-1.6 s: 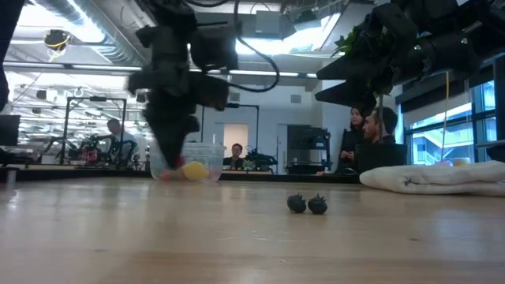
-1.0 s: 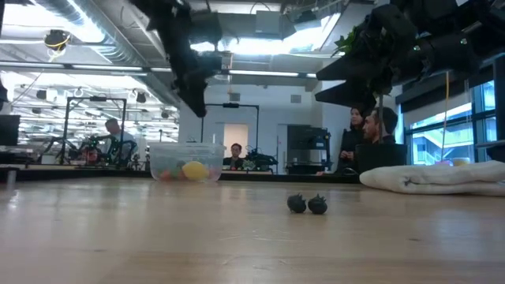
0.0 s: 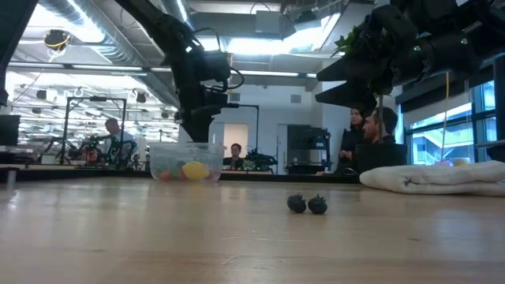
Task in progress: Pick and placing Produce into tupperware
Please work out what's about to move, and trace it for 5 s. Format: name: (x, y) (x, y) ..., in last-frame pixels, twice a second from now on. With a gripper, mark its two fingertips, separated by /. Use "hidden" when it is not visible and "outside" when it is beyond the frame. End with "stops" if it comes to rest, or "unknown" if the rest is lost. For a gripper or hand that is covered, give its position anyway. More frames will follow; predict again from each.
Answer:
robot's left gripper: (202, 148)/(205, 149) (230, 83)/(231, 80) (230, 20)/(227, 15) (198, 47)/(194, 44) (222, 80)/(208, 71) (273, 113)/(257, 104) (299, 163)/(290, 163) (294, 196)/(287, 197) (306, 214)/(303, 215) (303, 216)/(301, 217) (259, 145)/(260, 143)
robot's right gripper: (318, 77)/(317, 97) (321, 75)/(317, 94) (340, 63)/(327, 84) (340, 42)/(326, 67) (337, 43)/(324, 67) stops

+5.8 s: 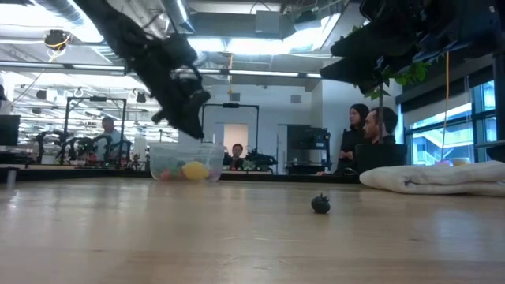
yellow lemon: (195, 170) (183, 171) (188, 170) (190, 169) (190, 170) (189, 170) (189, 170) (189, 170) (194, 170) (201, 170) (200, 170)
robot's left gripper: (200, 138)/(203, 137) (199, 164)/(202, 163) (196, 164)/(199, 164) (188, 168)/(191, 168) (194, 163)/(200, 163) (196, 141)/(207, 140) (176, 120)/(183, 116) (166, 139)/(171, 139) (178, 154)/(185, 156) (193, 146)/(202, 147) (198, 142)/(208, 143)
robot's right gripper: (333, 50)/(322, 72) (330, 54)/(320, 75) (330, 54)/(320, 75) (330, 54)/(320, 75) (330, 56)/(321, 76) (331, 56)/(321, 77) (331, 58)/(321, 78) (333, 62)/(323, 81) stops

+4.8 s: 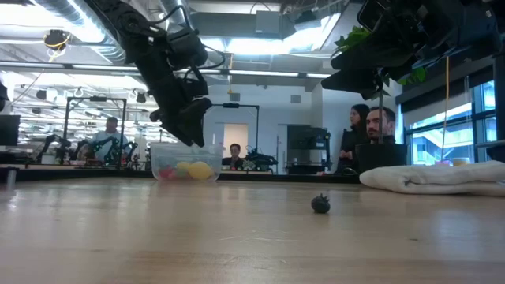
robot's left gripper: (192, 146)/(202, 146) (205, 137)/(215, 135) (230, 97)/(224, 85) (293, 75)/(283, 58) (321, 163)/(319, 162) (334, 195)/(334, 199) (330, 213)/(331, 216) (329, 213)/(329, 215) (271, 118)/(272, 117) (206, 94)/(208, 93) (190, 128)/(192, 127)
robot's right gripper: (333, 64)/(323, 83) (333, 63)/(324, 84) (334, 65)/(324, 85) (335, 66)/(325, 86) (338, 63)/(327, 84) (337, 62)/(326, 84) (337, 62)/(327, 84) (337, 62)/(327, 84) (338, 64)/(327, 85) (334, 67)/(325, 87) (322, 77)/(318, 93)

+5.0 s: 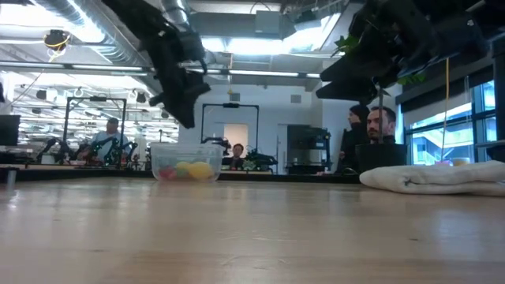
robot's left gripper: (190, 128)/(192, 127) (189, 155)/(191, 155) (188, 160)/(193, 161) (196, 137)/(201, 137) (231, 43)/(232, 39) (201, 53)/(200, 50) (191, 70)/(187, 65) (197, 85)/(191, 76) stops
robot's right gripper: (322, 77)/(318, 93) (321, 80)/(317, 96) (321, 81)/(318, 97) (322, 82)/(318, 98) (333, 103)/(331, 119) (357, 114)/(352, 134) (462, 103)/(460, 122) outside outside outside outside

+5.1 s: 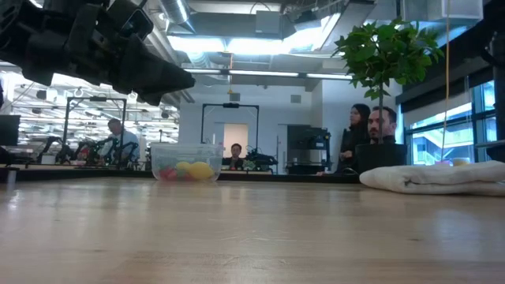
red raspberry: hidden hidden (328, 89) (268, 55) (261, 51) (262, 51) (263, 53) stops
robot's left gripper: (194, 82)/(192, 79) (194, 81)/(192, 79) (204, 66)/(198, 68) (210, 56)/(206, 67) (239, 36)/(235, 45) (263, 55)/(262, 68) (266, 42)/(266, 53) (267, 39)/(266, 49) (267, 41)/(266, 50) (265, 46)/(265, 52) (265, 46)/(265, 52)
robot's right gripper: outside outside (303, 84)/(306, 92) (256, 43)/(259, 53) stops

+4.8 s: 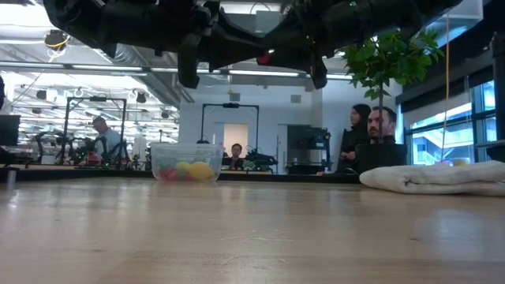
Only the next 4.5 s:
red raspberry: (264, 56) (263, 55) (259, 41) (259, 42) (260, 42) (260, 42) (259, 41) (259, 41) (257, 60) (255, 66)
robot's left gripper: (265, 46)/(265, 52) (265, 45)/(265, 52) (264, 57)/(263, 66) (265, 49)/(264, 59) (267, 35)/(266, 45) (267, 34)/(267, 40) (267, 36)/(267, 42) (267, 37)/(266, 43) (261, 52)/(262, 56) (260, 52)/(262, 56)
robot's right gripper: (254, 45)/(257, 56) (254, 44)/(257, 54) (251, 32)/(253, 43) (251, 33)/(254, 44) (251, 35)/(254, 46) (252, 35)/(254, 46) (251, 34)/(254, 45) (251, 26)/(255, 47) (271, 64)/(275, 86) (273, 88)/(279, 103)

